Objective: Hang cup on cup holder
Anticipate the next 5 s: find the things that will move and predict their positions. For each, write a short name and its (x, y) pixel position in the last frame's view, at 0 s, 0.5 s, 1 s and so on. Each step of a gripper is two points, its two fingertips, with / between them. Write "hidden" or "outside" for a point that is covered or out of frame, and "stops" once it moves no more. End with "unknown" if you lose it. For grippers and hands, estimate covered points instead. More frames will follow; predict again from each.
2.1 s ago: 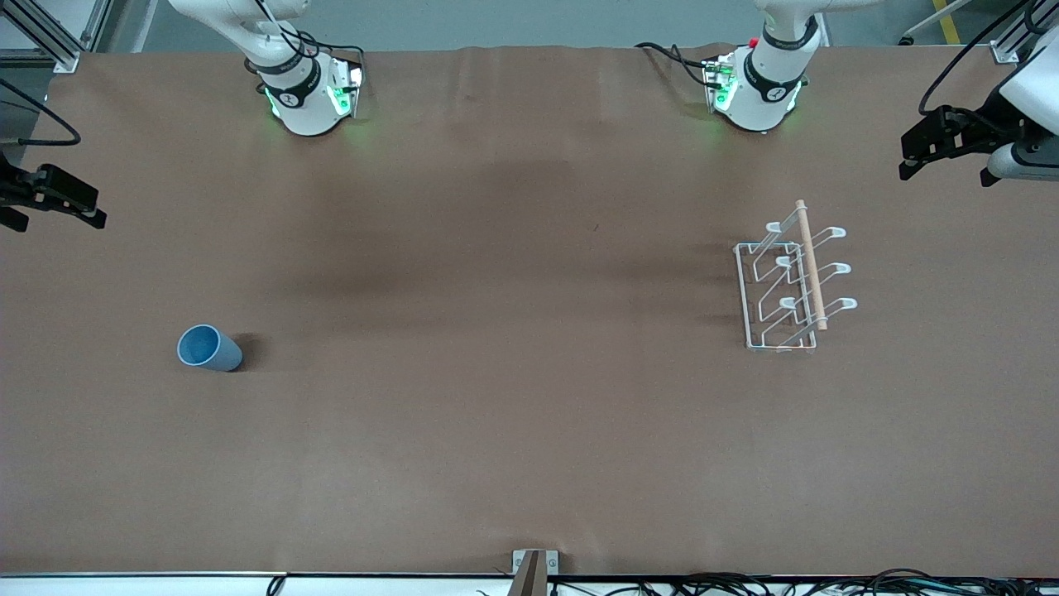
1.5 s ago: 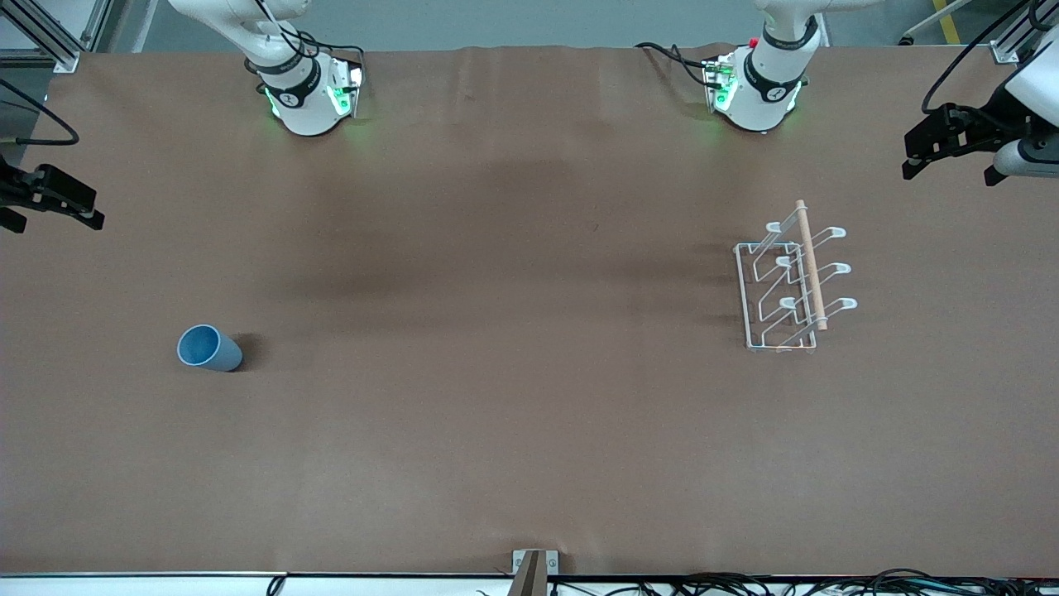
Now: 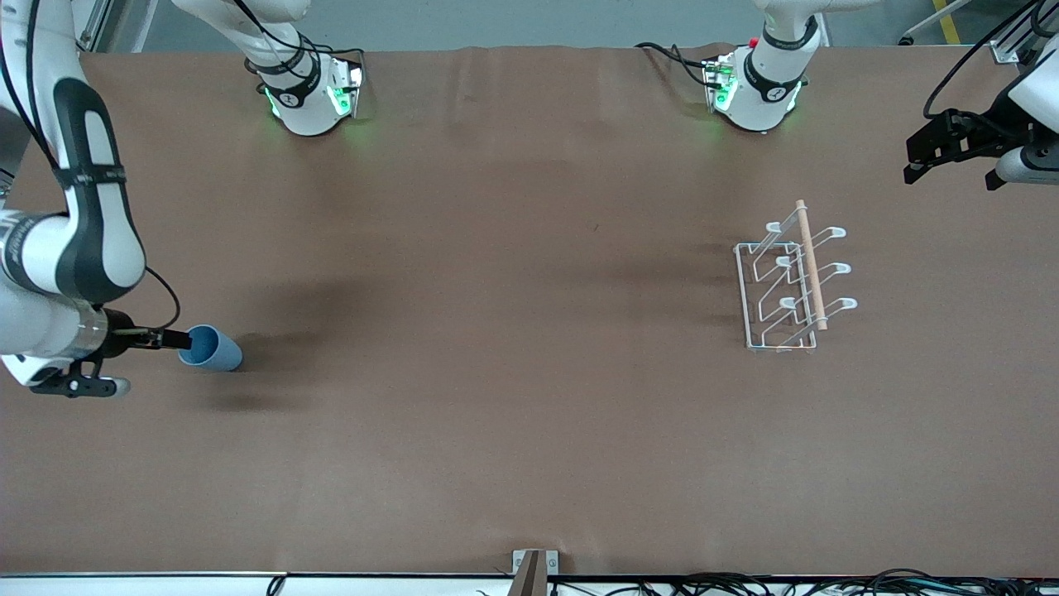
blue cup: (209, 348) (209, 348) (209, 348) (211, 348) (241, 330) (282, 306) (331, 281) (400, 257) (442, 247) (472, 239) (473, 239)
robot's left gripper: (909, 178)/(985, 183) (904, 179)/(978, 185) (904, 179)/(978, 185) (904, 179)/(978, 185) (904, 179)/(978, 185) (901, 179)/(974, 186) (838, 174)/(906, 191) (694, 150)/(758, 185) (543, 166)/(596, 214) (468, 186)/(515, 233) (458, 203)/(499, 246)
robot's right gripper: (138, 340)/(186, 343) (157, 340)/(201, 342) (162, 340)/(201, 339) (183, 349)/(207, 348) (199, 351)/(201, 351) (226, 327)/(228, 327) (326, 284)/(328, 284) (391, 259)/(392, 259) (439, 249)/(439, 249) (469, 241)/(470, 241) (472, 240)/(472, 240)

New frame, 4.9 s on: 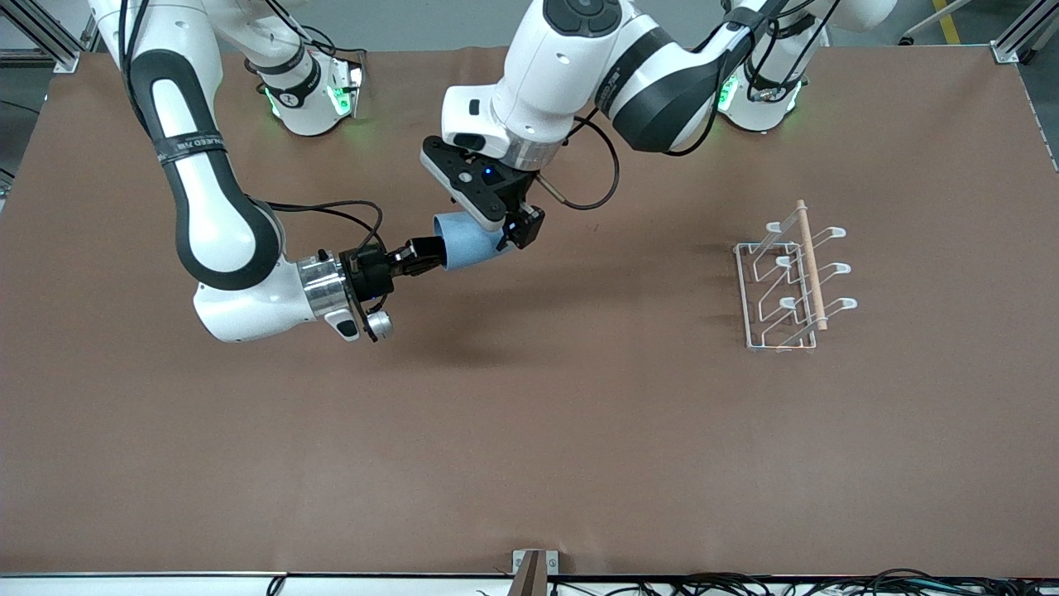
blue cup: (473, 238) (472, 241) (470, 248) (563, 261) (662, 275) (761, 289) (812, 286) (806, 295) (795, 305) (794, 305) (786, 305)
robot's left gripper: (457, 202)/(499, 246) (458, 220)/(494, 263) (462, 233)/(489, 270) (491, 245)/(517, 279) (598, 267)/(627, 299) (754, 271)/(783, 308) (813, 264)/(834, 305) (818, 278)/(829, 321) (811, 288)/(815, 330) (813, 283)/(818, 325) (810, 277)/(820, 315)
robot's right gripper: (472, 240)/(472, 240) (474, 239)/(475, 239) (473, 244)/(474, 242) (443, 274)/(451, 263) (321, 325)/(348, 314) (188, 328)/(233, 315) (100, 317)/(156, 304) (28, 282)/(88, 272) (12, 241)/(86, 238) (24, 218)/(95, 216) (22, 213)/(94, 211)

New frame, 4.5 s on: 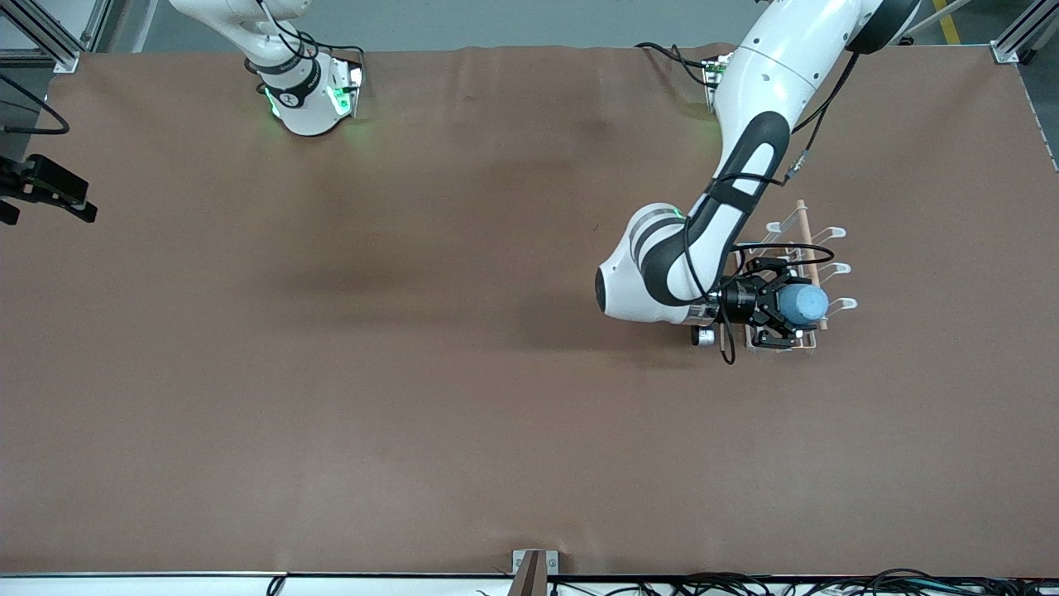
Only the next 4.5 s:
blue cup: (794, 305) (787, 305) (780, 306) (774, 307) stops
robot's left gripper: (813, 284)/(818, 326) (811, 277)/(820, 315) (803, 274)/(819, 315) (789, 274)/(821, 309) (814, 278)/(874, 301) (855, 247)/(937, 253) (908, 222)/(992, 218) (918, 201)/(1003, 198) (918, 198)/(993, 194) (901, 171)/(973, 167)

